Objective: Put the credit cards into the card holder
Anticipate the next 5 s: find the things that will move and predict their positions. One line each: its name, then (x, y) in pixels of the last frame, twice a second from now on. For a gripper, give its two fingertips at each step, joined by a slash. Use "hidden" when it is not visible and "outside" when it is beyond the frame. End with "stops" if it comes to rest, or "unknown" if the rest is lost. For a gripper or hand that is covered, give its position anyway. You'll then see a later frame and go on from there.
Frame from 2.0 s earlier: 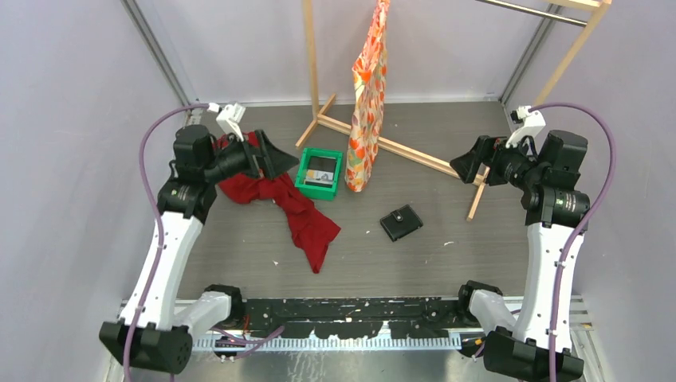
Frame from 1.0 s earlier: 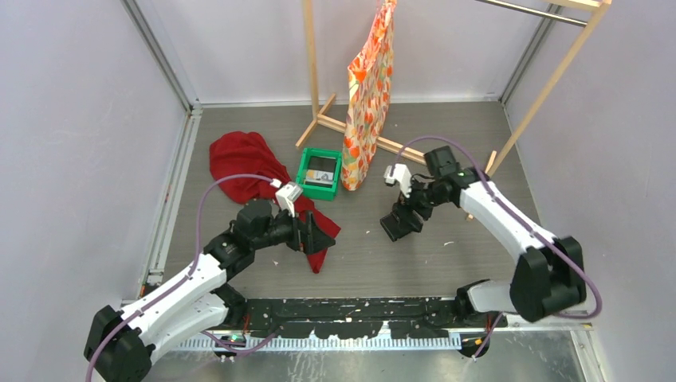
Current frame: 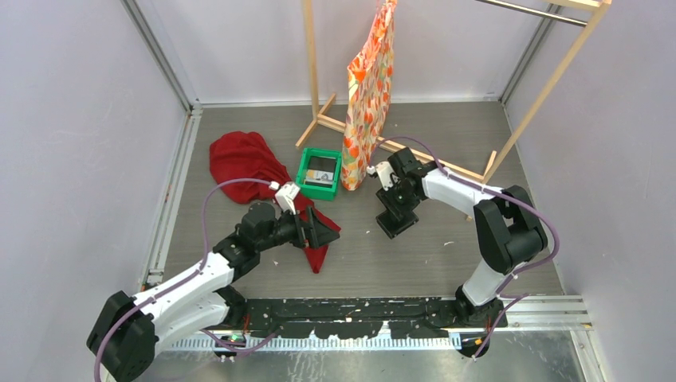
black card holder: (397, 221) (394, 218) (391, 215) (388, 221) (384, 228) (380, 239) (382, 240) (385, 241) (386, 250) (382, 257) (378, 254)
robot's left gripper: (321, 231)/(338, 234) (328, 235)/(345, 238) (332, 238)/(350, 240) (343, 233)/(359, 232) (354, 228)/(369, 227) (362, 225)/(377, 229) (362, 234)/(377, 241) (366, 241)/(366, 242) (370, 246)/(370, 247) (364, 251)/(364, 252) (361, 246)/(361, 247)
robot's right gripper: (393, 220)/(401, 213) (390, 215)/(396, 210) (388, 211)/(392, 208) (386, 209)/(386, 209) (383, 222)/(383, 222) (385, 225)/(385, 225) (384, 223)/(384, 223) (383, 223)/(385, 219) (394, 244)/(395, 220) (394, 244)/(391, 231) (389, 238)/(389, 238)

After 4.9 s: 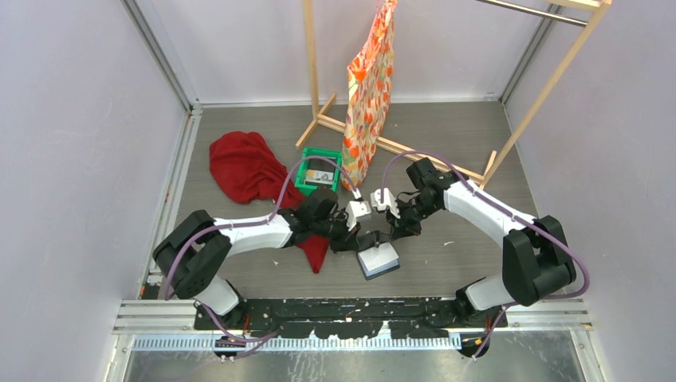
black card holder: (377, 255) (382, 243) (390, 234) (392, 235) (393, 237) (388, 243) stops
robot's left gripper: (360, 247)/(361, 248) (363, 229)/(367, 238) (343, 229)/(357, 238) (383, 244)/(384, 244) (392, 245)/(394, 245) (396, 232)/(399, 231) (394, 229)/(398, 228) (381, 225)/(386, 225) (352, 234)/(361, 238) (311, 229)/(336, 241) (335, 261)/(353, 267)
robot's right gripper: (390, 238)/(390, 238) (396, 233)/(396, 233) (416, 224)/(416, 224) (416, 225)/(416, 225) (416, 226)/(416, 226) (411, 228)/(417, 225) (404, 221)/(405, 220) (403, 231)/(403, 231) stops

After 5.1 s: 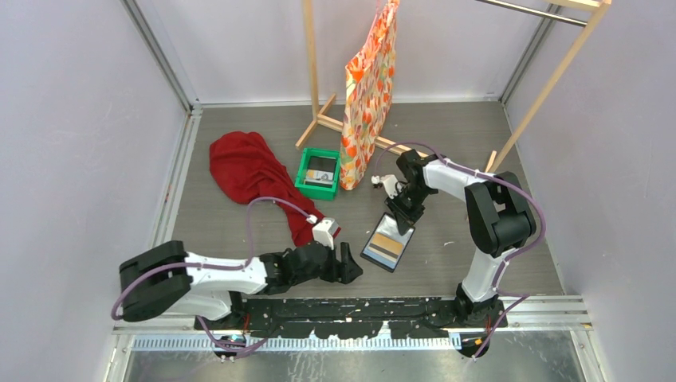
robot's left gripper: (343, 265)/(361, 269) (359, 259)/(376, 254) (356, 242)/(371, 234) (359, 226)/(374, 221) (354, 235)/(371, 236) (355, 259)/(368, 257) (360, 261)/(362, 260) (362, 244)/(365, 243) (358, 228)/(362, 227) (363, 232)/(374, 231) (376, 244)/(386, 241)
robot's right gripper: (401, 233)/(402, 233) (401, 233)/(402, 233) (399, 235)/(399, 235) (395, 233)/(396, 232) (393, 230)/(394, 228) (398, 247)/(395, 240) (401, 245)/(401, 244) (402, 244)/(402, 243) (400, 246)/(399, 241) (391, 231)/(393, 228) (399, 235)/(401, 233)

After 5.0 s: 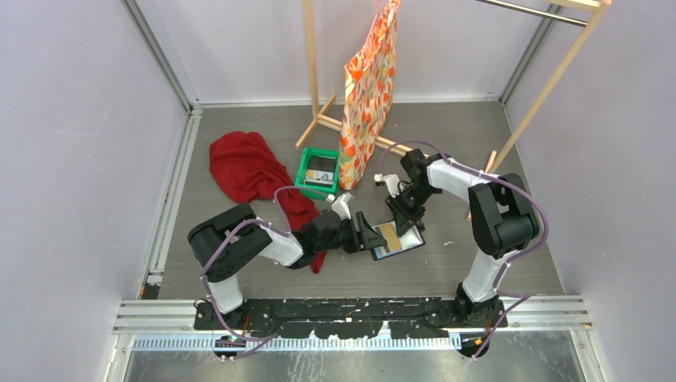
black card holder: (396, 238) (399, 238) (402, 236) (403, 236) (404, 234) (403, 235) (403, 236) (407, 236) (411, 236) (404, 242) (394, 249)
robot's left gripper: (376, 244)/(387, 241) (377, 244)/(391, 240) (381, 241)/(393, 237) (385, 238)/(396, 235) (386, 232)/(400, 230) (380, 235)/(396, 233) (383, 236)/(400, 234) (391, 238)/(405, 235) (397, 238)/(411, 235) (411, 227)/(423, 224) (411, 226)/(423, 224)
robot's right gripper: (399, 235)/(401, 233) (399, 236)/(401, 235) (399, 238)/(401, 237) (406, 226)/(408, 224) (420, 221)/(426, 218) (420, 230)/(425, 227) (421, 230)/(426, 228) (422, 230)/(427, 228) (424, 229)/(429, 227) (416, 230)/(420, 228) (416, 227)/(421, 226)

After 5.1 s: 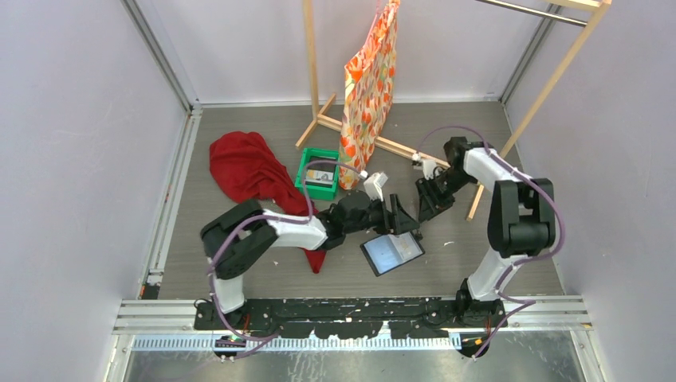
green plastic bin: (319, 173) (318, 174) (318, 174) (319, 174) (323, 175) (318, 205) (313, 228) stops
red cloth: (268, 190) (268, 190) (268, 190) (268, 190) (268, 190) (264, 196) (260, 200) stops
stack of credit cards: (319, 177) (319, 177) hidden (319, 178) (321, 178) hidden hidden hidden (307, 234) (307, 234) (308, 228)
robot's left gripper: (405, 223)/(419, 224) (356, 208)/(379, 223) (313, 174)/(336, 182) (324, 173)/(344, 179) (337, 174)/(343, 177) (323, 206)/(326, 209) (308, 248)/(309, 252) (302, 208)/(317, 238) (300, 221)/(313, 221) (271, 232)/(292, 230) (288, 218)/(290, 218)
robot's right gripper: (419, 221)/(425, 219) (415, 223)/(418, 216) (407, 215)/(410, 209) (407, 217)/(410, 211) (407, 217)/(411, 211) (407, 218)/(411, 211) (408, 219)/(411, 213) (415, 219)/(418, 213) (417, 206)/(421, 200) (422, 210)/(427, 205) (424, 210)/(429, 205)

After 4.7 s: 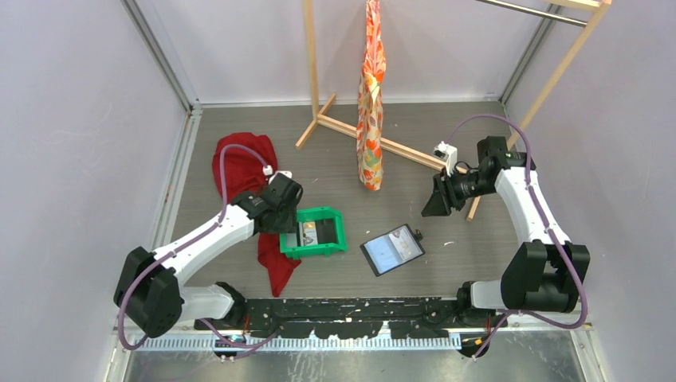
green plastic bin: (313, 233) (314, 225) (317, 205) stops
stack of credit cards: (307, 234) (309, 224) (313, 202) stops
robot's left gripper: (279, 228)/(291, 228) (291, 206)/(293, 207) (292, 169)/(304, 176) (295, 168)/(316, 176) (304, 189)/(317, 198) (308, 183)/(320, 193) (307, 184)/(313, 189) (300, 184)/(306, 189) (304, 186)/(305, 187) (306, 185)/(307, 185) (320, 195)/(321, 194)

